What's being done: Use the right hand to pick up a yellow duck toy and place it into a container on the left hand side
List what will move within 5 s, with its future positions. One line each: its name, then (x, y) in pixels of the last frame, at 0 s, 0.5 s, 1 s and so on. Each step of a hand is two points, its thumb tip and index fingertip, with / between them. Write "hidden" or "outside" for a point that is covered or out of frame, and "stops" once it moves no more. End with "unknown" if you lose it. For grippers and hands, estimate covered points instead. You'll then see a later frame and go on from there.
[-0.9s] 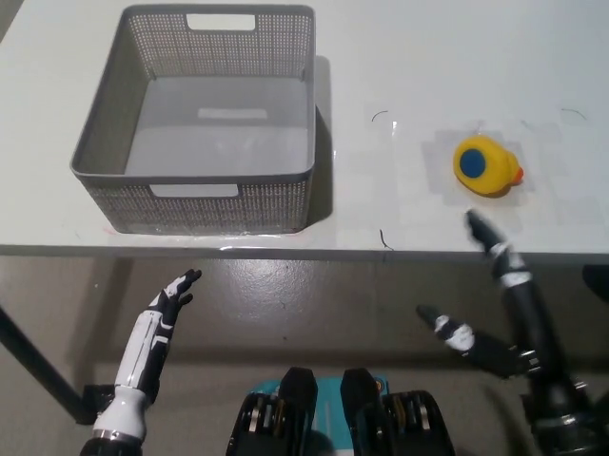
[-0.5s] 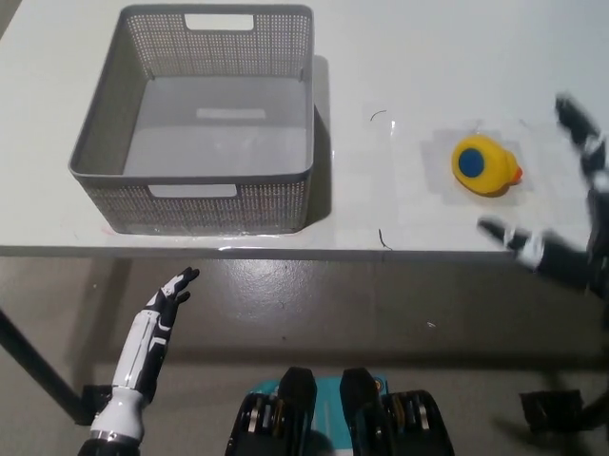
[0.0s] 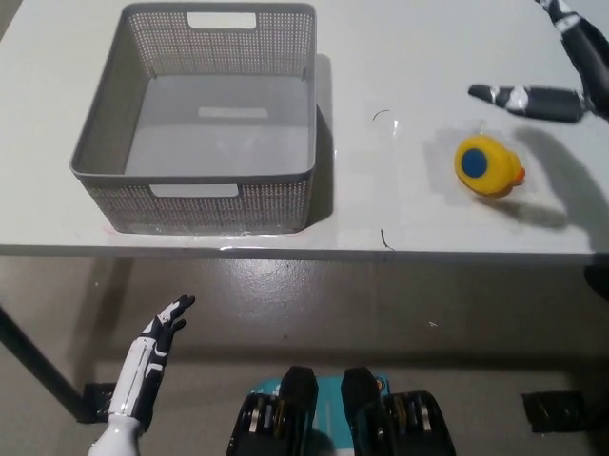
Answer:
left robot hand: (167, 325)/(186, 296) (167, 325)/(187, 296) (167, 325)/(187, 296) (169, 323)/(188, 294) (172, 317)/(190, 286) (175, 317)/(192, 285) (177, 317)/(194, 285) (180, 314)/(195, 280) (183, 310)/(198, 274) (187, 306)/(201, 269) (187, 296)/(202, 258)
right robot hand: (470, 90)/(525, 0) (477, 69)/(514, 0) (494, 90)/(527, 25) (495, 105)/(527, 43) (484, 114)/(512, 50) (483, 128)/(508, 67) (483, 146)/(501, 91) (478, 154)/(488, 101) (468, 167)/(477, 113) (456, 187)/(467, 133) (456, 189)/(468, 134)

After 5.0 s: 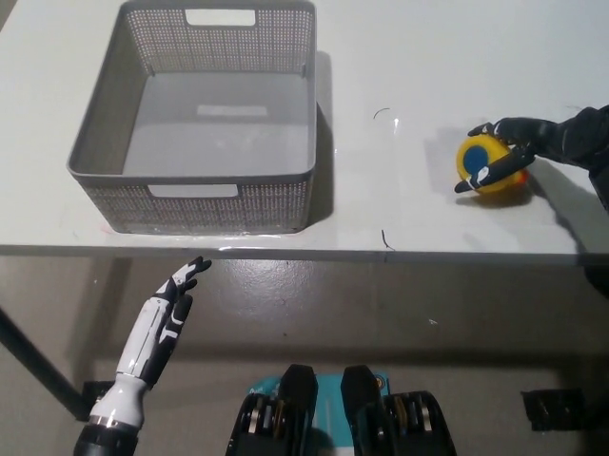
yellow rubber duck: (489, 165) (488, 166) (493, 158) (508, 133) (517, 70) hidden hidden (213, 38) (170, 156) (158, 173) (155, 177)
left robot hand: (187, 296)/(202, 258) (187, 292)/(201, 253) (187, 292)/(201, 252) (187, 287)/(200, 249) (186, 284)/(200, 245) (187, 289)/(201, 250) (191, 294)/(205, 255) (195, 295)/(208, 256) (196, 293)/(210, 254) stops
right robot hand: (456, 189)/(468, 134) (468, 185)/(475, 136) (477, 169)/(481, 129) (488, 140)/(497, 96) (497, 75)/(507, 37) outside outside (201, 13)/(223, 0) (188, 39)/(214, 0) (222, 16)/(254, 0) (331, 2)/(372, 0)

